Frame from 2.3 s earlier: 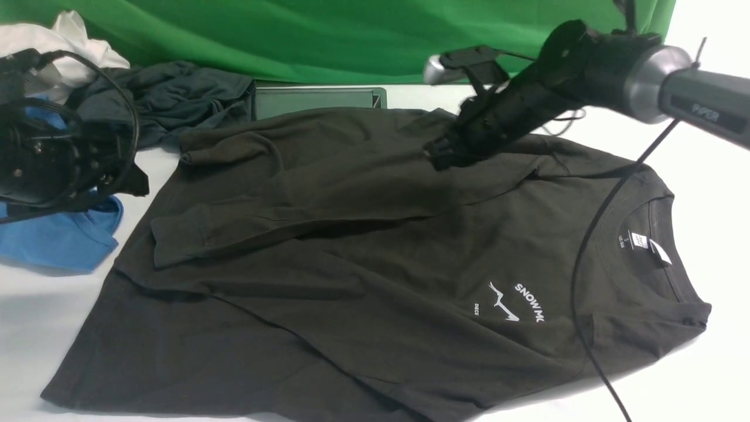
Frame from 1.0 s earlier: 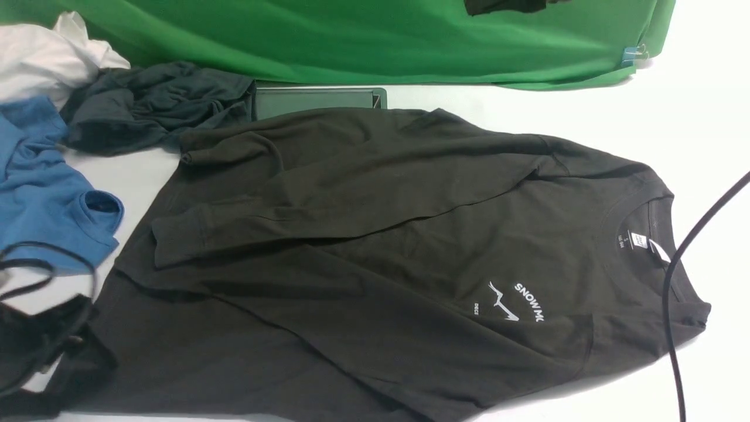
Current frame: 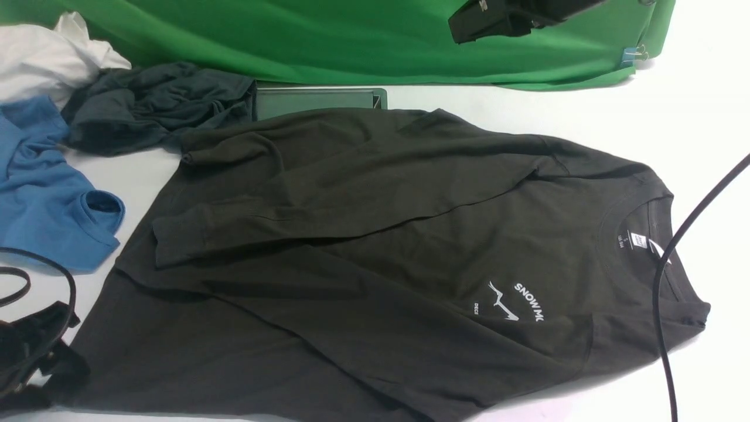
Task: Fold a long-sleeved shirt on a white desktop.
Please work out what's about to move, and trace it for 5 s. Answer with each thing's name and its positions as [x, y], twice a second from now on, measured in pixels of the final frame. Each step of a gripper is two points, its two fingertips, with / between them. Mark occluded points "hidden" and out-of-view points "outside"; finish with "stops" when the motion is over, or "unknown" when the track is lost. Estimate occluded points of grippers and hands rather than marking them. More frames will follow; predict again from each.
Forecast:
dark long-sleeved shirt: [369, 270] [370, 270] [371, 270] [379, 271] [391, 274] [412, 283] [418, 274] [424, 248] [434, 228] [438, 224] [440, 225]
robot's left gripper: [50, 404]/[87, 375] [81, 378]/[85, 375] [62, 354]/[65, 351] [62, 347]/[65, 344] [60, 340]/[63, 337] [53, 319]/[56, 316] [50, 298]/[53, 295] [149, 168]/[152, 166] [192, 95]/[194, 93] [210, 131]/[213, 129] [156, 70]/[200, 60]
robot's right gripper: [454, 29]/[467, 26] [513, 96]/[528, 88] [567, 316]/[583, 272] outside/[553, 366] [534, 388]/[534, 379] [599, 421]/[598, 414] [601, 417]/[601, 410] [576, 271]/[578, 266] [566, 174]/[569, 171] [556, 172]/[565, 164] [557, 98]/[589, 79]

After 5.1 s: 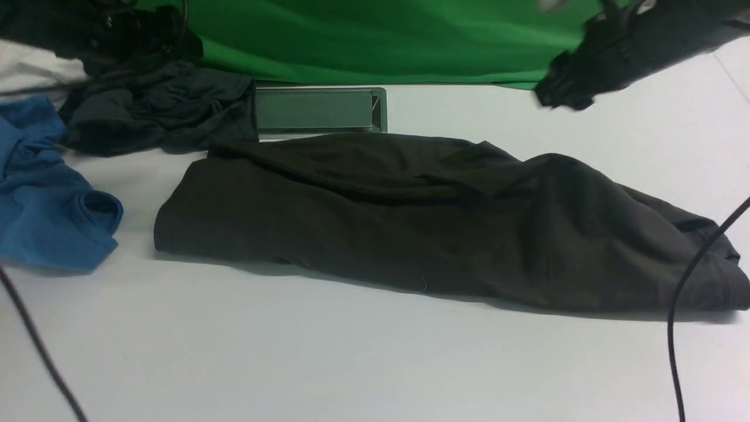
dark long-sleeved shirt: [441, 225] [441, 225] [441, 225] [441, 225] [441, 225] [441, 225] [441, 225] [441, 225] [439, 220] [434, 206] [434, 204]
robot's left gripper: [149, 57]/[200, 49] [179, 62]/[182, 61] [176, 66]/[178, 65] [177, 77]/[179, 77] [176, 76]/[178, 75] [176, 76]/[177, 76] [175, 75]/[176, 75] [175, 75]/[176, 75] [175, 75]/[176, 75] [174, 76]/[176, 76] [171, 91]/[178, 90]
robot's right gripper: [535, 102]/[559, 87] [431, 199]/[432, 198] [454, 77]/[456, 75] [482, 196]/[497, 159] [481, 173]/[493, 148] [485, 152]/[493, 144] [470, 162]/[487, 128] [468, 166]/[476, 148] [476, 131]/[479, 127] [485, 119]/[489, 115] [485, 77]/[520, 51]

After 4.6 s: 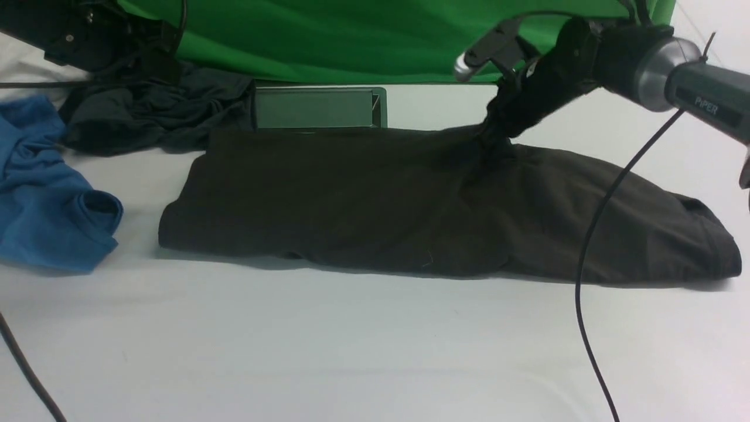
dark long-sleeved shirt: [434, 205] [434, 204] [434, 204] [436, 203] [425, 212] [375, 232] [376, 217] [448, 206] [528, 229] stops
robot's left gripper: [174, 77]/[176, 76] [164, 104]/[175, 103] [161, 239]/[206, 218] [184, 240]/[219, 210] [202, 235]/[207, 231] [85, 305]/[90, 301] [104, 209]/[107, 204] outside [645, 258]/[661, 261] [615, 143]/[680, 173] [319, 55]/[324, 55]
robot's right gripper: [490, 126]/[494, 123] [498, 61]/[534, 32] outside outside outside outside [723, 97]/[726, 96] outside outside outside [650, 108]/[652, 107]

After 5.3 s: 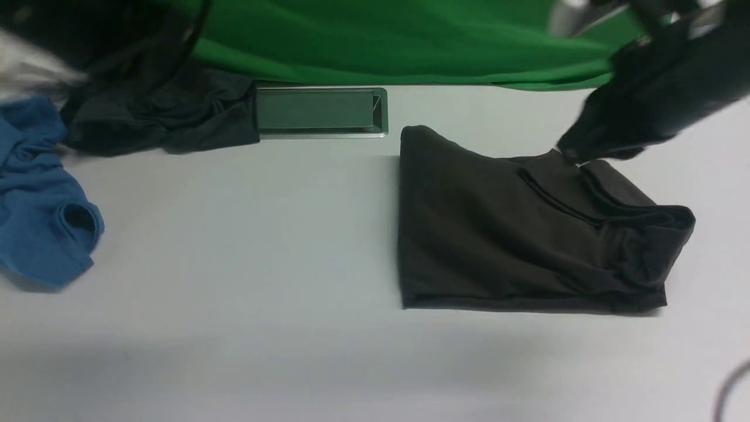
dark long-sleeved shirt: [530, 230] [530, 230] [491, 250] [450, 271] [423, 284] stops
robot's left gripper: [195, 95]/[196, 95] [156, 182]/[158, 182] [148, 194]/[150, 194] [143, 183]/[145, 184] [142, 180]/[144, 181] [143, 186]/[145, 187] [153, 152]/[155, 152] [183, 237]/[185, 237] [101, 385]/[103, 386] outside outside
robot's right gripper: [565, 154]/[567, 153] [477, 239]/[478, 238] [286, 261]/[287, 260] [397, 221]/[399, 220] [553, 182]/[556, 180] [465, 232]/[468, 230] [474, 163]/[477, 161] outside outside outside outside

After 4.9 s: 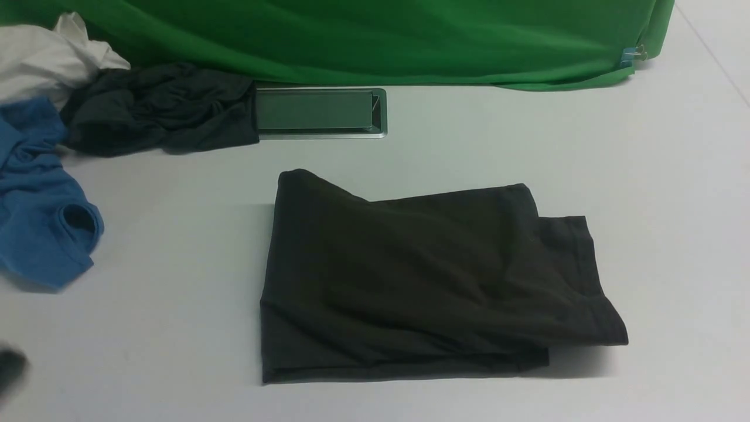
robot's left gripper: [11, 380]/[14, 382] [45, 363]/[48, 364] [47, 360]/[50, 361] [61, 362]/[64, 362] stops

